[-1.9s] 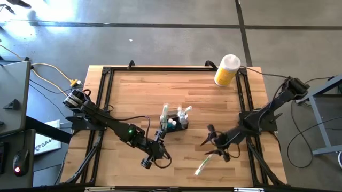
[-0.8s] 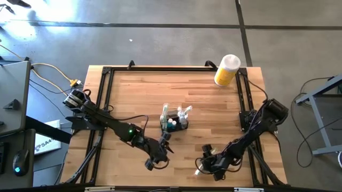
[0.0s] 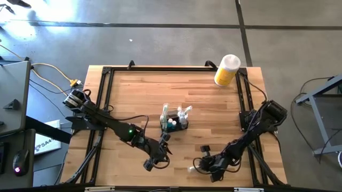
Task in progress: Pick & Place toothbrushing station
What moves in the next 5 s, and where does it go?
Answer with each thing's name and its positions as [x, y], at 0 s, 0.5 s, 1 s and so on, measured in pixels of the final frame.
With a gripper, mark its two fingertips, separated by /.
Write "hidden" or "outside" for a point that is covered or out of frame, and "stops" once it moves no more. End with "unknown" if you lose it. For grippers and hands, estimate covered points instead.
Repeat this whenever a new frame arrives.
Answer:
wrapped green toothbrush: [200, 166] [193, 161] [187, 155] [180, 150] [179, 148] [177, 147] [164, 131] [158, 121] [159, 119] stops
robot's left gripper: [172, 154]/[168, 161] [176, 151]/[173, 158] [184, 148]/[182, 156] [186, 142]/[185, 150] [184, 147]/[184, 147] [183, 146]/[183, 147] [170, 134]/[170, 134] [162, 122]/[162, 122] [162, 120]/[162, 121] [162, 122]/[163, 123] [163, 123]/[163, 123]
robot's right gripper: [199, 167]/[199, 166] [190, 160]/[190, 160] [183, 156]/[183, 156] [179, 153]/[179, 153] [179, 152]/[179, 152] [184, 152]/[185, 149] [194, 154]/[198, 144] [194, 151]/[199, 142] [192, 147]/[196, 138] stops

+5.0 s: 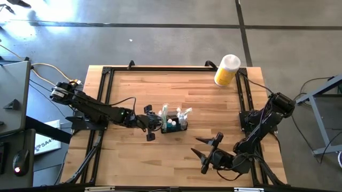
robot's left gripper: [163, 123]/[163, 123] [164, 125]/[164, 125] [164, 122]/[164, 126] [162, 122]/[163, 127] [162, 127]/[162, 133] [149, 114]/[149, 121] [137, 110]/[137, 115] [136, 107]/[136, 107] [135, 108]/[135, 108] [134, 110]/[134, 110] [134, 111]/[134, 111]
robot's right gripper: [192, 148]/[196, 139] [192, 148]/[196, 139] [192, 148]/[196, 139] [192, 148]/[196, 139] [194, 147]/[198, 137] [197, 141]/[198, 136] [202, 133]/[202, 133] [209, 122]/[209, 122] [212, 117]/[212, 117] stops

